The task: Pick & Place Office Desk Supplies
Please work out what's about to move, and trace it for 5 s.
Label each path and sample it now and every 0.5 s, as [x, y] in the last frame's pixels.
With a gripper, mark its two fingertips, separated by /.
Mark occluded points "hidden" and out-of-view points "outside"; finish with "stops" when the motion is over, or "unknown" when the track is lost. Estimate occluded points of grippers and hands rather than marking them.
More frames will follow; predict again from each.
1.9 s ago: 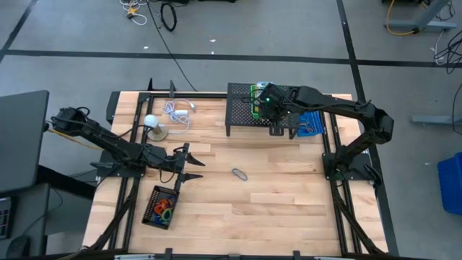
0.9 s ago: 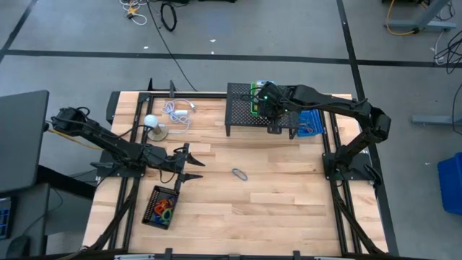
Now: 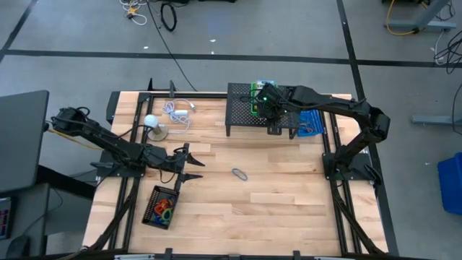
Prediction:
robot's right gripper: [266, 119]/[266, 114] [265, 123]/[265, 114] [263, 118]/[264, 109] [272, 127]/[273, 117] [291, 140]/[292, 131] [281, 165]/[281, 157] [255, 179]/[255, 172] [246, 175]/[248, 167] [243, 174]/[245, 167] [244, 177]/[246, 170] [245, 176]/[245, 176]

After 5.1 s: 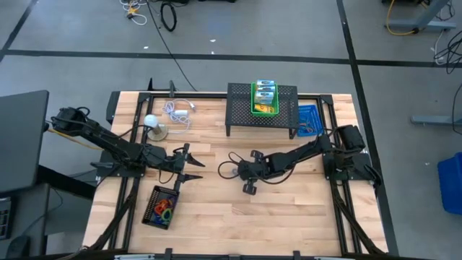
gray carabiner: [240, 174] [243, 182] [243, 179] [252, 162] [275, 127] [293, 110] hidden hidden hidden hidden hidden
robot's right gripper: [245, 177]/[245, 177] [242, 179]/[242, 179] [238, 172]/[238, 172] [253, 158]/[253, 158] [278, 123]/[278, 123] [309, 100]/[309, 100] [317, 101]/[317, 101] [314, 106]/[314, 106] [310, 109]/[314, 108] [309, 106]/[318, 104] [308, 107]/[318, 105]

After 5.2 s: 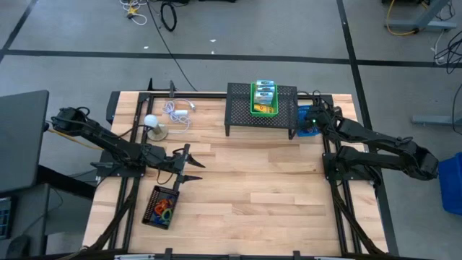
robot's right gripper: [308, 113]/[317, 110] [310, 112]/[320, 108] [320, 137]/[325, 129] [310, 138]/[312, 131] [306, 134]/[307, 127] [309, 135]/[310, 128] [308, 137]/[309, 130] [308, 136]/[309, 129] [309, 134]/[309, 133] [313, 137]/[313, 137] [312, 139]/[312, 137]

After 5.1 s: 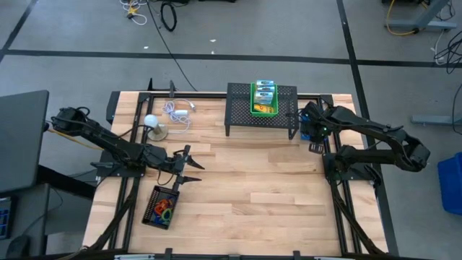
blue basket: [312, 124] [313, 124] [313, 123] [315, 121] [318, 115] [324, 101] [313, 99] [304, 100] [295, 100] stops
robot's right gripper: [312, 140]/[312, 136] [314, 140]/[315, 133] [314, 136]/[314, 136] [316, 134]/[316, 133] [318, 130]/[319, 129] [321, 116]/[321, 116] [316, 113]/[316, 113] [306, 115]/[306, 115] [299, 114]/[299, 114] [293, 115]/[293, 115] [295, 115]/[295, 115]

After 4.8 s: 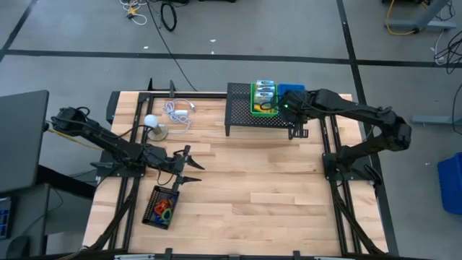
robot's left gripper: [205, 170]/[202, 181] [205, 170]/[202, 181] [205, 170]/[202, 181] [205, 170]/[202, 181] [205, 170]/[202, 181] [205, 170]/[202, 181] [205, 163]/[203, 175] [192, 158]/[190, 169] [171, 178]/[169, 187] [163, 185]/[162, 194] [164, 183]/[164, 190]
robot's right gripper: [294, 117]/[294, 116] [294, 115]/[294, 114] [294, 117]/[294, 117] [292, 118]/[292, 117] [291, 118]/[292, 114] [291, 122]/[292, 112] [274, 114]/[275, 103] [289, 134]/[288, 121] [292, 150]/[292, 137] stops

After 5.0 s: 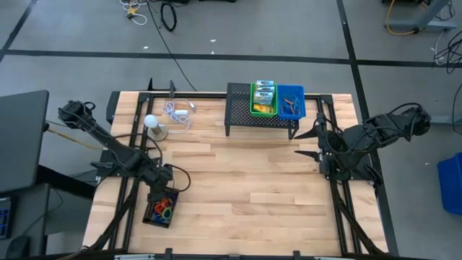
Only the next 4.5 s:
black basket of colorful clips: [161, 206] [172, 197] [183, 188] [198, 169] [206, 154] stops
robot's left gripper: [164, 183]/[164, 190] [165, 186]/[165, 186] [178, 172]/[178, 172] [194, 154]/[194, 155] [203, 139]/[203, 141] [204, 128]/[204, 138] [204, 127]/[204, 139] [206, 151]/[204, 164] [208, 159]/[208, 173] [206, 162]/[207, 174]

